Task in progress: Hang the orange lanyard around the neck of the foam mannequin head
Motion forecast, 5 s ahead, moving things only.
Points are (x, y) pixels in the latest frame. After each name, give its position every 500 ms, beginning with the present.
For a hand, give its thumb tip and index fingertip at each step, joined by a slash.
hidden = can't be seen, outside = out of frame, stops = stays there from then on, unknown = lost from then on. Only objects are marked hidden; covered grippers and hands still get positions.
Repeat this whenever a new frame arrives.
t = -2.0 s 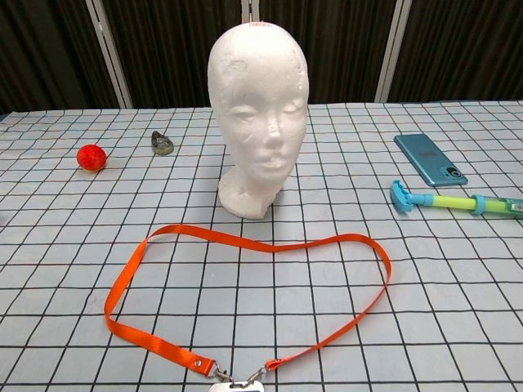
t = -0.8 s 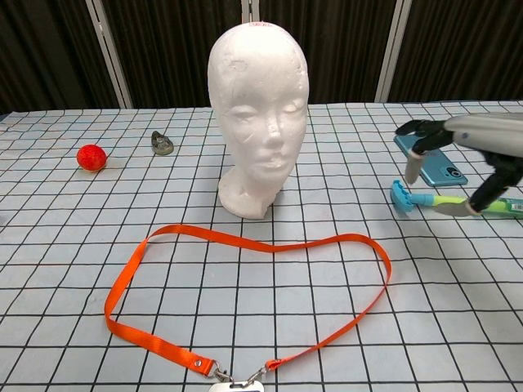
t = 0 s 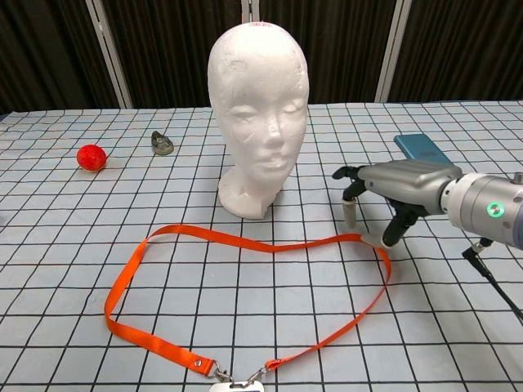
orange lanyard with badge holder: (237, 304) (237, 304) (239, 305) (241, 306) (244, 306) (246, 307) (247, 307) (247, 309) (255, 289) (250, 236) (248, 180)
left robot hand: outside outside outside (8, 173)/(23, 114) (119, 214)/(154, 166) (166, 241)/(190, 214) (174, 243)/(191, 231) (175, 244)/(183, 240) (171, 195)/(178, 194) (147, 99)/(156, 97) (140, 40)/(147, 37)
right robot hand: (362, 238)/(351, 228) (357, 246)/(350, 233) (357, 246)/(359, 240) (362, 246)/(367, 241) (360, 240)/(365, 235) (363, 237)/(369, 232) (367, 234)/(374, 229) (369, 234)/(375, 229) (368, 190)/(374, 185) (352, 94)/(362, 88) (341, 44)/(352, 37)

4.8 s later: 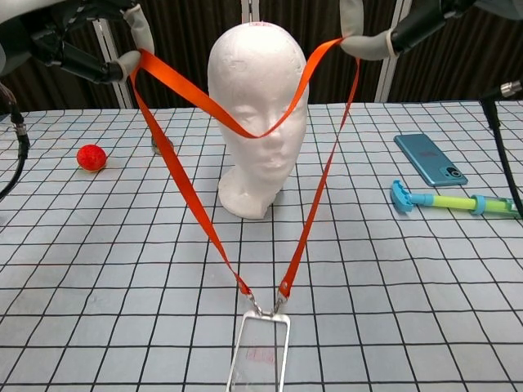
orange lanyard with badge holder: (247, 206) (250, 150) (255, 123) (272, 148) (284, 181) (286, 192) (286, 192) (286, 192) (286, 192) (286, 193) (287, 203)
left robot hand: (139, 55)/(148, 53) (141, 24)/(147, 19) (153, 21)/(158, 15) (173, 65)/(173, 29) (176, 86)/(175, 28) (111, 94)/(116, 20) (49, 102)/(60, 17) outside outside outside outside
right robot hand: (341, 44)/(352, 37) outside outside (347, 32)/(355, 27) (358, 44)/(359, 13) (408, 58)/(392, 11) (459, 92)/(414, 65) (414, 155)/(349, 158) (329, 206)/(275, 212) (322, 233)/(272, 240) (332, 264)/(277, 276)

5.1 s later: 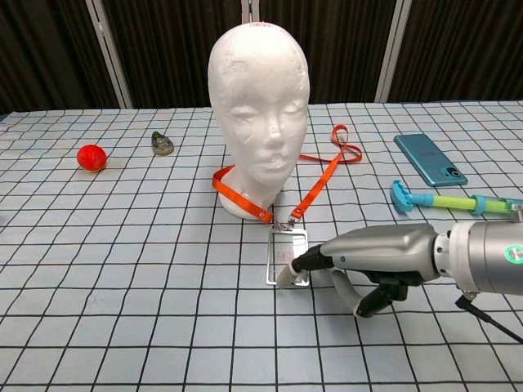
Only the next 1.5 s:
orange lanyard with badge holder: (287, 206) (285, 238) (284, 245) (284, 245)
right robot hand: (335, 271)/(279, 285) (362, 319)/(297, 343) (395, 294)/(319, 315) (485, 164)/(394, 165)

